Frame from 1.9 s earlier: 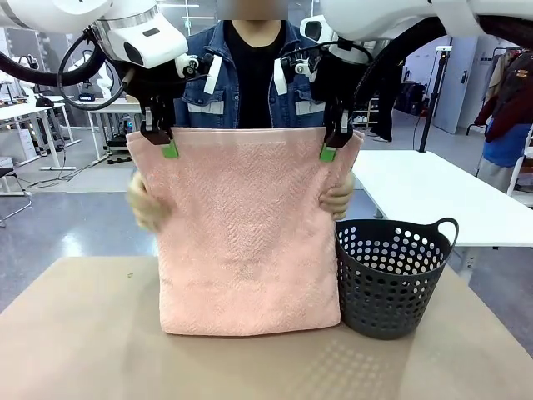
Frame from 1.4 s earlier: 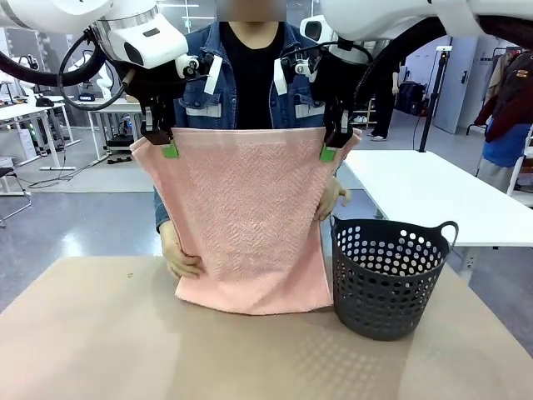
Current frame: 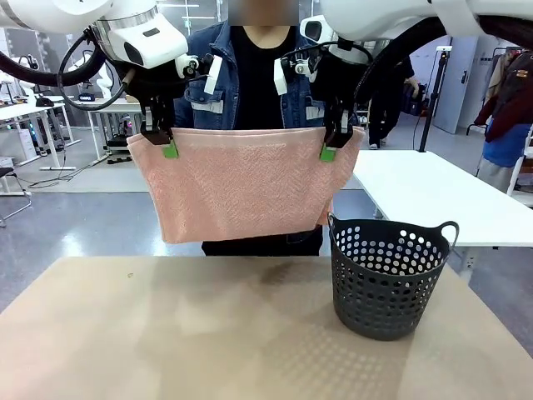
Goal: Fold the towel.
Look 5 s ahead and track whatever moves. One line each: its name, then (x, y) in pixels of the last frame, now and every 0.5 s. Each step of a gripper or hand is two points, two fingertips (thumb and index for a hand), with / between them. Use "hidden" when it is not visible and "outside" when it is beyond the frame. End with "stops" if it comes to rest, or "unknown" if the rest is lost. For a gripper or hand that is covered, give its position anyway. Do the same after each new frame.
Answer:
pink towel: (245, 185) (248, 156) (248, 178) (249, 180) (249, 180) (249, 181) (249, 181) (243, 182) (233, 183) (221, 305) (222, 305)
hand on the left: (170, 176)/(187, 188) (175, 102)/(172, 116) (155, 131)/(157, 143) (144, 130)/(150, 146) (138, 131)/(149, 150) (138, 132)/(152, 152) (138, 132)/(153, 150) (142, 142)/(145, 157) (150, 158)/(132, 168) (143, 283)/(108, 298) (167, 292)/(142, 295)
hand on the right: (324, 171)/(314, 185) (341, 102)/(351, 118) (346, 131)/(344, 144) (353, 130)/(346, 145) (356, 129)/(346, 145) (355, 128)/(345, 145) (356, 131)/(345, 147) (339, 141)/(332, 156) (310, 154)/(309, 168) (294, 283)/(309, 309) (288, 283)/(305, 291)
robot's left gripper: (173, 156)/(173, 154) (173, 156)/(173, 153) (173, 156)/(173, 153) (173, 156)/(173, 153) (173, 156)/(173, 153) (173, 156)/(174, 154) (172, 156)/(174, 150) (163, 149)/(166, 130) (88, 85)/(74, 60) outside outside
robot's right gripper: (326, 161)/(326, 163) (326, 161)/(326, 163) (326, 161)/(326, 163) (326, 161)/(326, 163) (325, 161)/(326, 163) (325, 161)/(326, 163) (326, 159)/(326, 163) (337, 133)/(338, 152) (412, 67)/(400, 89) (529, 28)/(485, 34) (531, 41)/(485, 47)

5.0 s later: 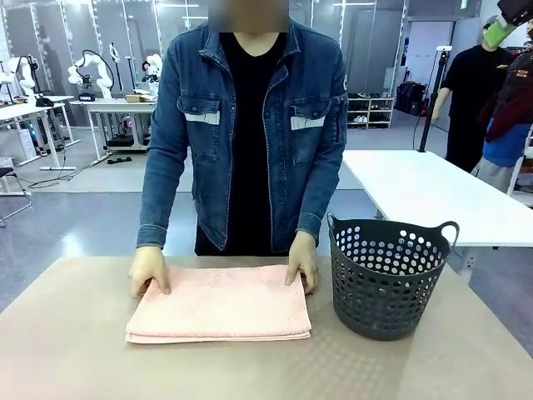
pink towel: (222, 305) (236, 303) (251, 301) (266, 298) (251, 325) (242, 347) stops
black perforated basket: (388, 277) (388, 277) (388, 277) (388, 277) (388, 277) (388, 277) (388, 277) (388, 277) (369, 242) (376, 189) (398, 165)
hand on the left: (167, 292)/(142, 295) (195, 274)/(179, 281) (223, 256)/(217, 266) (252, 238)/(255, 252) (199, 246)/(198, 253) (180, 250)/(174, 257) (190, 257)/(183, 266) (189, 260)/(184, 270) (196, 257)/(190, 267) (245, 253)/(238, 261) (293, 245)/(285, 252)
hand on the right: (288, 283)/(305, 291) (285, 278)/(303, 288) (283, 273)/(301, 285) (280, 268)/(300, 282) (275, 288)/(296, 307) (284, 285)/(301, 305) (309, 231)/(315, 237) (347, 205)/(352, 222) (368, 193)/(371, 215) (372, 162)/(374, 178) (381, 142)/(383, 156)
robot's left gripper: outside outside outside outside outside outside outside outside outside (50, 204)/(8, 213) (124, 271)/(88, 290)

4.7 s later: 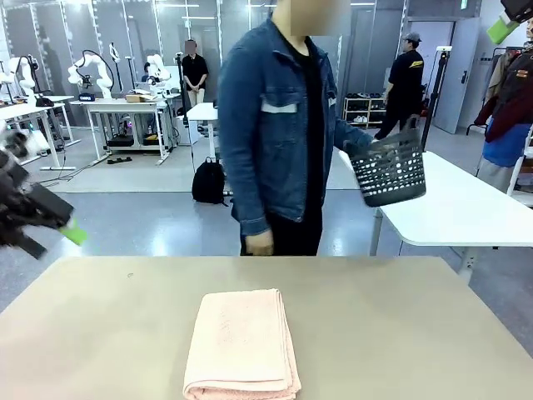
pink towel: (242, 347) (242, 347) (242, 347) (242, 347) (242, 347) (243, 347) (244, 347) (238, 346) (199, 344) (122, 339) (74, 334)
black perforated basket: (389, 168) (404, 162) (419, 159) stops
hand on the left: (272, 252)/(265, 260) (307, 240)/(298, 247) (338, 228)/(326, 236) (337, 229)/(326, 236) (341, 230)/(331, 237) (349, 231)/(338, 239) (353, 242)/(336, 250) (356, 242)/(341, 249) (353, 233)/(339, 240) (347, 221)/(334, 228) (344, 221)/(331, 228)
hand on the right: (376, 143)/(379, 156) (385, 141)/(385, 155) (395, 140)/(393, 155) outside outside outside outside outside outside outside outside
robot's left gripper: (83, 241)/(45, 255) (151, 287)/(119, 308) (187, 316)/(160, 339) (209, 322)/(183, 346) (216, 323)/(192, 348) (227, 328)/(208, 348) (224, 333)/(213, 345) (219, 336)/(214, 341) (183, 331)/(179, 336) (104, 326)/(100, 330) (44, 314)/(39, 318)

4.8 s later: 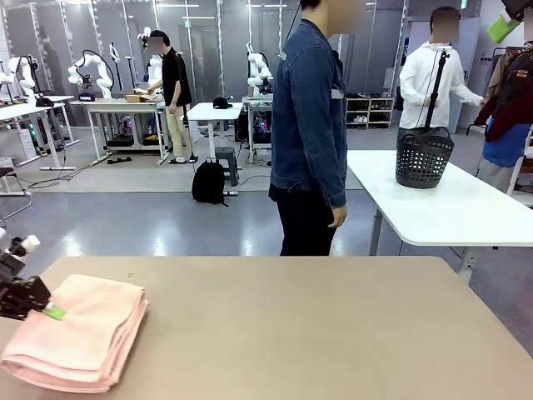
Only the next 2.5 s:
pink towel: (78, 333) (69, 335) (59, 336) (52, 337) stops
hand on the left: (343, 220)/(331, 227) (345, 223)/(332, 230) (347, 226)/(334, 234) stops
robot's left gripper: (63, 318)/(58, 322) (31, 312)/(25, 316) (35, 300)/(20, 313) (24, 284)/outside (16, 280)/outside (17, 283)/outside

